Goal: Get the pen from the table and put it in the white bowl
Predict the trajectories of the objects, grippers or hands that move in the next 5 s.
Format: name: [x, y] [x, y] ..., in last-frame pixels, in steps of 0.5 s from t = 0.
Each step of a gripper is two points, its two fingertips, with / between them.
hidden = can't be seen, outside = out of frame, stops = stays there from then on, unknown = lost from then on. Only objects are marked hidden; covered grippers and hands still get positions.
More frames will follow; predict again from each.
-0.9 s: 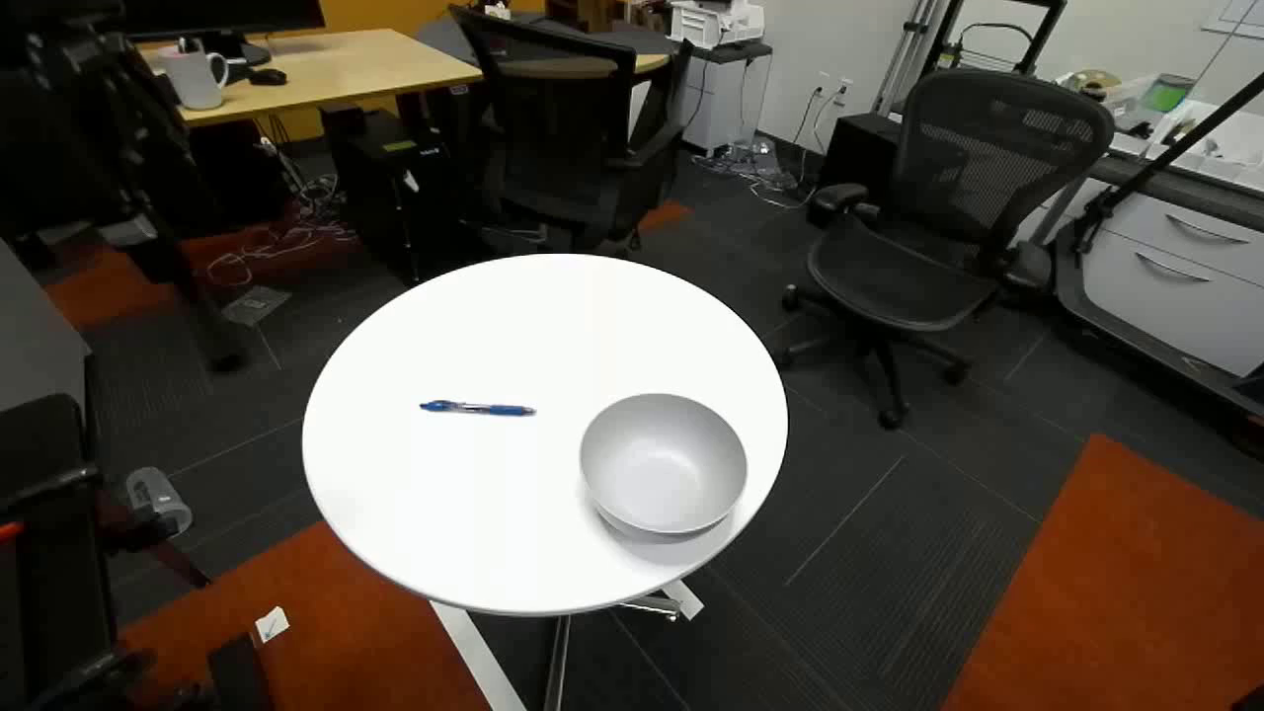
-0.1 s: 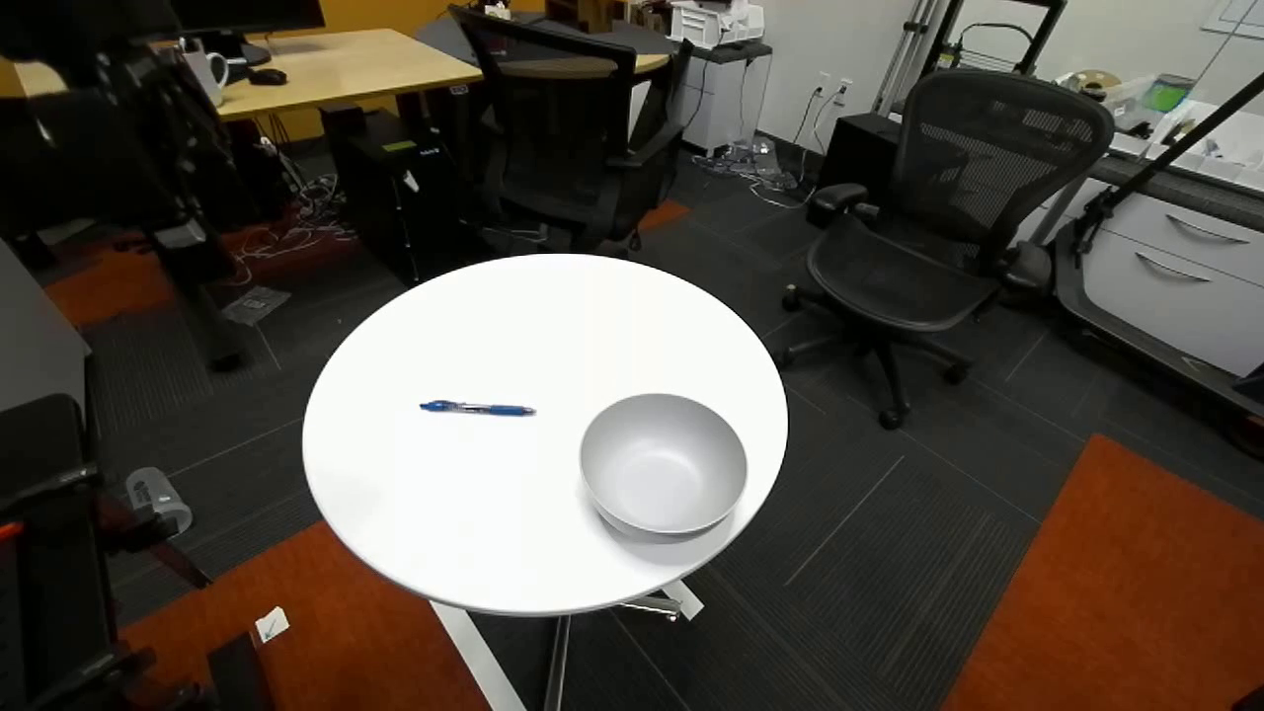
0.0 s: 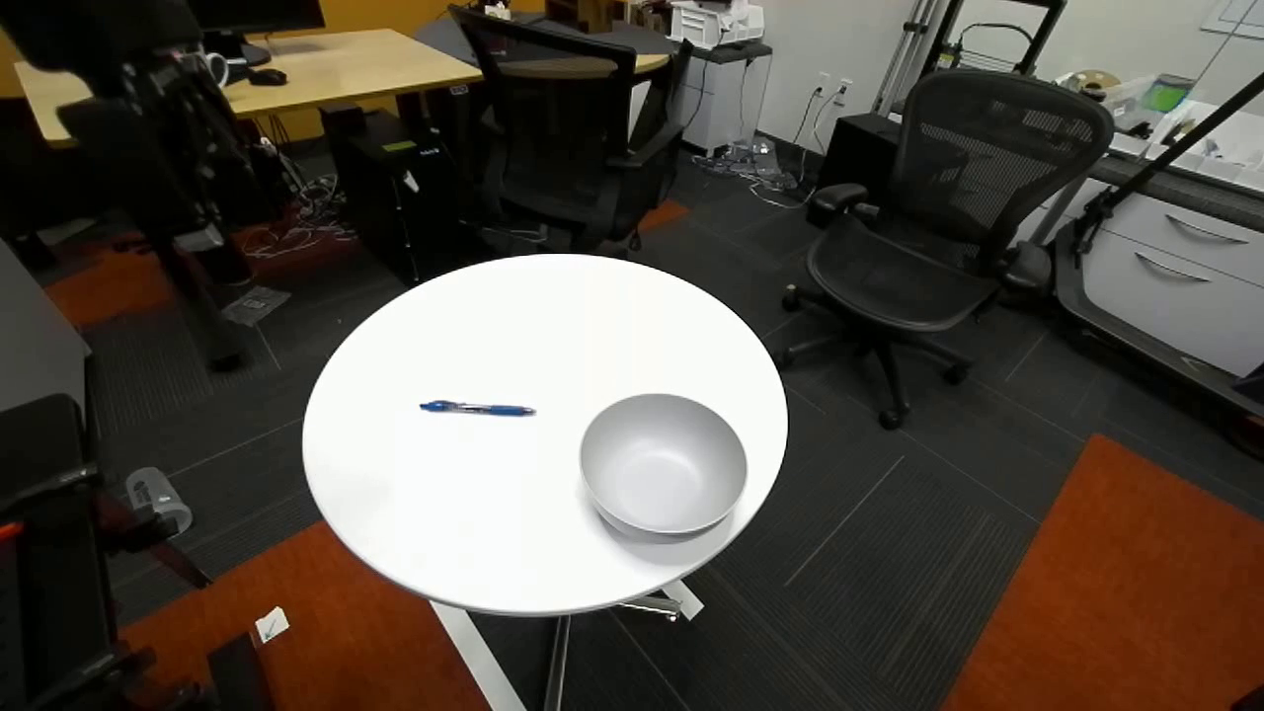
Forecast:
blue pen: [476, 409] [476, 409] [476, 409] [476, 409] [477, 408] [481, 401] [486, 394] [505, 386] [579, 370] [637, 387] [661, 454]
gripper: [245, 272]/[262, 219] [371, 323]/[386, 269] [448, 361]/[458, 311] [466, 387]/[477, 342] [478, 412]/[490, 366] [494, 418]/[504, 378] [505, 403]/[508, 391] [528, 383]/[530, 377] [607, 359]/[608, 351] [670, 387]/[670, 378] [690, 412]/[689, 385]

